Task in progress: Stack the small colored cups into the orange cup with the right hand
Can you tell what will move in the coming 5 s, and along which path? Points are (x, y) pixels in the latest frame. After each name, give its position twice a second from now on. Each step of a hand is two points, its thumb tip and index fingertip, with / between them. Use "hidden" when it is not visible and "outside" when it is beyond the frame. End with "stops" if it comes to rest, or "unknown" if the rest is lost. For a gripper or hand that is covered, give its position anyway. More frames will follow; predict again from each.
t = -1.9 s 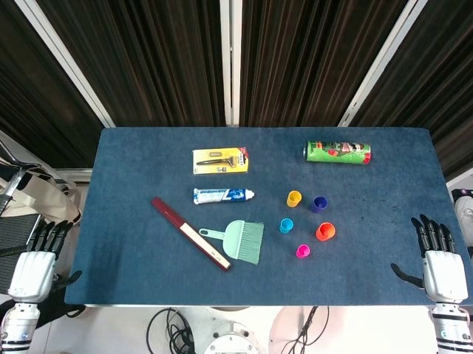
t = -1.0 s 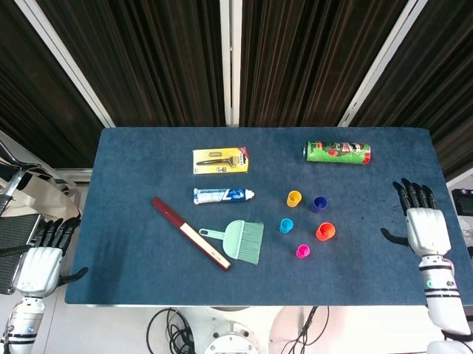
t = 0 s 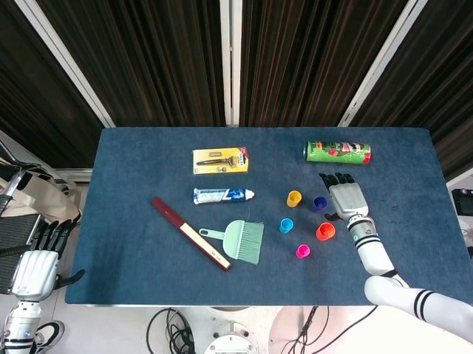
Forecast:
purple cup: (319, 204) (319, 204) (319, 204) (321, 203) (330, 204) (335, 221) (330, 226) (326, 231) (326, 231) hidden hidden
right robot hand: (325, 215)/(320, 174) (320, 214)/(317, 181) (316, 211)/(316, 191) (318, 210)/(319, 192) (328, 212)/(329, 193) (334, 230)/(334, 210) (329, 235)/(327, 215) (329, 237)/(323, 209) (321, 220)/(315, 190) (299, 208)/(292, 176) (290, 211)/(284, 182)

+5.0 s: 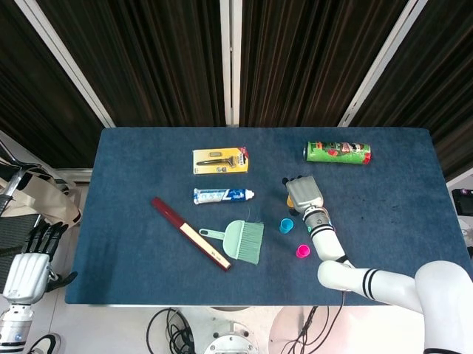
yellow cup: (294, 198) (294, 198) (295, 198) (303, 196) (325, 212) (332, 226) (327, 230) stops
right robot hand: (290, 211)/(284, 182) (290, 208)/(287, 187) (290, 207)/(288, 187) (299, 205)/(298, 185) (322, 220)/(322, 200) (330, 234)/(329, 214) (328, 237)/(324, 215) (317, 233)/(310, 208) (289, 233)/(280, 207) (283, 234)/(277, 213) (283, 232)/(280, 214)

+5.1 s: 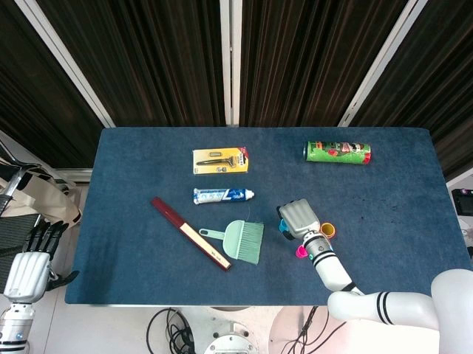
light blue cup: (286, 225) (290, 219) (328, 223) (331, 230) (329, 228) (327, 230) hidden (327, 230) (327, 230) (327, 230) hidden
pink cup: (302, 251) (302, 251) (302, 251) (302, 251) (302, 251) (302, 251) (302, 251) (302, 251) (302, 251) (304, 251) (310, 241)
right robot hand: (283, 232)/(280, 215) (287, 226)/(285, 209) (325, 232)/(324, 213) (328, 237)/(327, 218) (327, 236)/(325, 214) (325, 243)/(316, 210) (311, 255)/(298, 224) (303, 262)/(290, 236) (301, 260)/(290, 237) (300, 258)/(292, 237) (307, 247)/(302, 228)

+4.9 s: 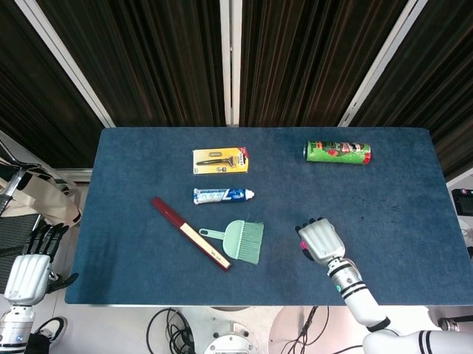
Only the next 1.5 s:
pink cup: (307, 243) (320, 235) (329, 229) (328, 230)
right robot hand: (303, 250)/(297, 230) (316, 240)/(314, 222) (326, 235)/(325, 217) (327, 237)/(324, 218)

